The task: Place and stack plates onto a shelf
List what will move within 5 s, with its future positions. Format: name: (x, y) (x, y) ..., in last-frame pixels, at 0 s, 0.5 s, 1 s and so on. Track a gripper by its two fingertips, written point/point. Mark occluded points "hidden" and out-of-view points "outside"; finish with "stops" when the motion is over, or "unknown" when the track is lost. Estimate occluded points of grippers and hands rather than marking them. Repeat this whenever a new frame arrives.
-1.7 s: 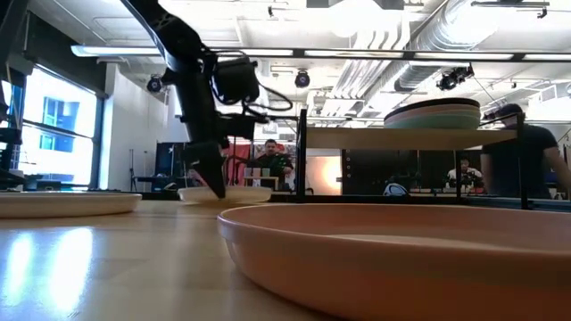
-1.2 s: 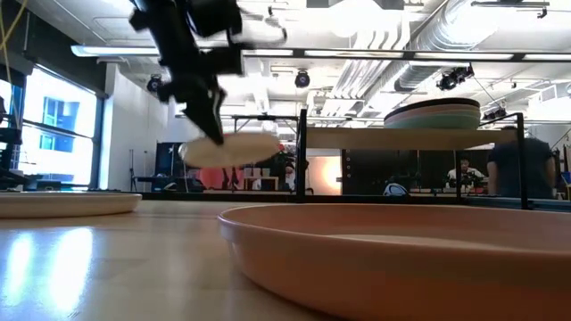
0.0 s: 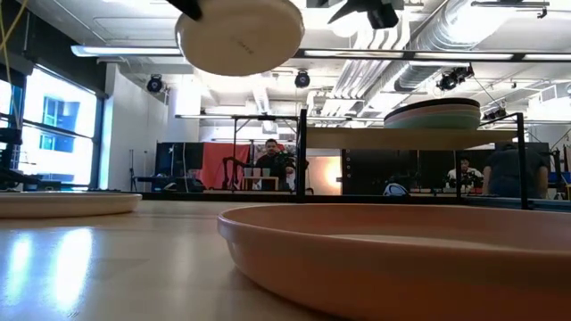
cream plate: (240, 32) (245, 45) (252, 44) (258, 40) (265, 36) (293, 60) (319, 86) (338, 91) (345, 96) (352, 101) (352, 104)
robot's left gripper: (202, 21)/(202, 21) (198, 40)/(197, 40) (205, 41)/(204, 41) (219, 36)/(218, 36) (221, 38)/(217, 39) (229, 34)/(220, 34) (231, 36)/(222, 37) (240, 64)/(236, 66) (237, 83)/(235, 85) (232, 91)/(232, 94) (232, 91)/(232, 94)
robot's right gripper: (319, 7)/(327, 20) (311, 38)/(321, 50) (315, 47)/(326, 57) (319, 51)/(321, 54) (320, 52)/(320, 53) (343, 66)/(343, 66) (363, 81)/(363, 81) (373, 86)/(373, 86) (385, 96)/(385, 96) (387, 98)/(387, 98) (382, 96)/(382, 96)

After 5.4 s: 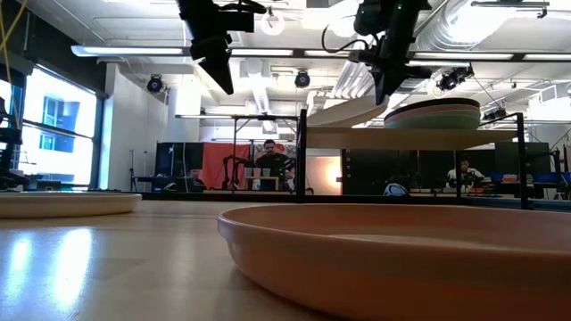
robot's right gripper: (379, 105)/(379, 105) (376, 117)/(377, 117) (377, 117)/(377, 117) (375, 117)/(376, 117) (365, 110)/(369, 111) (383, 114)/(388, 115) (379, 113)/(384, 114) (368, 112)/(372, 113) (372, 126)/(376, 126) (381, 128)/(385, 128) (373, 123)/(377, 123)

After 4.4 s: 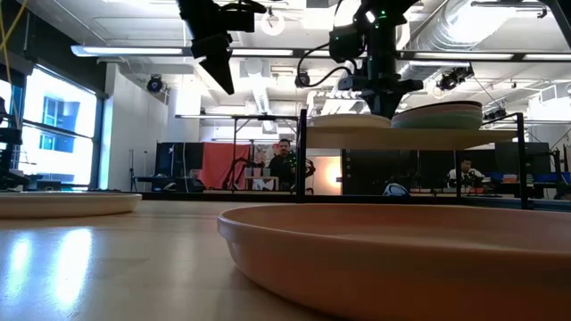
pale pink plate: (55, 205) (55, 205) (55, 205) (55, 205) (55, 205) (55, 205) (55, 205) (63, 205) (98, 187) (167, 144) (226, 100)
robot's left gripper: (232, 91)/(232, 94) (232, 92)/(232, 94) (203, 103)/(205, 102) (134, 142)/(137, 141) (94, 168)/(95, 169) (86, 191)/(88, 190) (74, 209)/(77, 210) (74, 210)/(73, 210) (77, 188)/(77, 188) (147, 116)/(146, 116) (192, 85)/(192, 85)
robot's right gripper: (379, 128)/(384, 128) (378, 127)/(382, 128) (344, 83)/(348, 85) (339, 62)/(344, 65) (339, 46)/(345, 49) (338, 36)/(344, 40) (338, 35)/(344, 39) (338, 35)/(344, 39) (336, 39)/(342, 42) (332, 50)/(338, 53) (316, 59)/(325, 64)

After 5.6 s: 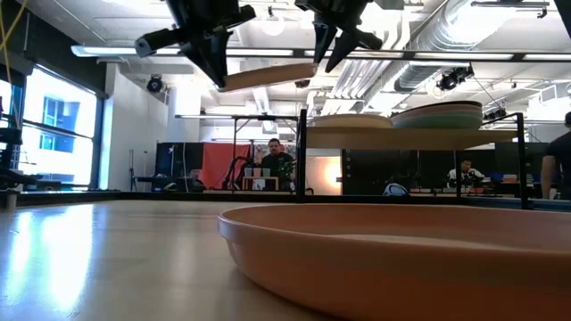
pale pink plate: (268, 77) (275, 78) (285, 70) (288, 74) (295, 82) (314, 92) (342, 99) (350, 113) stops
robot's left gripper: (225, 86)/(225, 86) (234, 87)/(234, 87) (244, 82)/(244, 82) (246, 85)/(244, 86) (255, 84)/(250, 89) (251, 80)/(248, 85) (247, 86)/(246, 90) (244, 92)/(244, 95) stops
robot's right gripper: (317, 66)/(325, 71) (317, 67)/(326, 71) (318, 69)/(324, 72) (321, 71)/(321, 71) (328, 75)/(328, 75) (344, 88)/(344, 88) (362, 95)/(362, 95) (371, 115)/(371, 115) (368, 118)/(368, 118) (363, 117)/(367, 119) (357, 93)/(362, 99)

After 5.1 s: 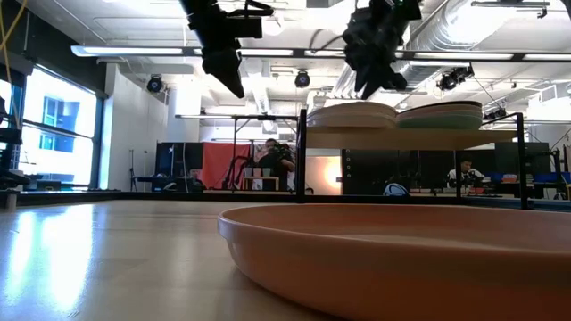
robot's left gripper: (242, 93)/(242, 96) (242, 93)/(242, 96) (242, 93)/(242, 96) (242, 93)/(242, 97) (243, 94)/(243, 97) (242, 94)/(242, 97) (214, 105)/(215, 108) (206, 111)/(206, 112) (206, 112)/(207, 112) (206, 111)/(207, 110) (206, 108)/(207, 107)
robot's right gripper: (357, 91)/(362, 97) (359, 102)/(365, 105) (363, 118)/(370, 121) (359, 125)/(365, 128) (359, 129)/(365, 131) (356, 109)/(362, 112) (368, 86)/(374, 90) (391, 43)/(402, 49) outside outside outside

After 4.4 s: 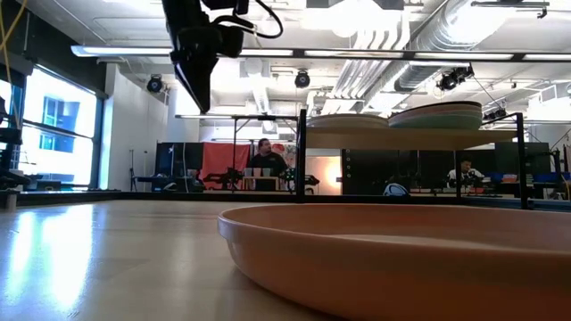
light teal plate: hidden hidden hidden hidden hidden hidden (560, 86) (490, 70) (425, 53) (389, 54) (355, 71)
robot's right gripper: outside outside outside outside outside outside outside (443, 31)/(443, 31) (391, 26)/(391, 26) (372, 42)/(372, 42) (357, 58)/(357, 58)

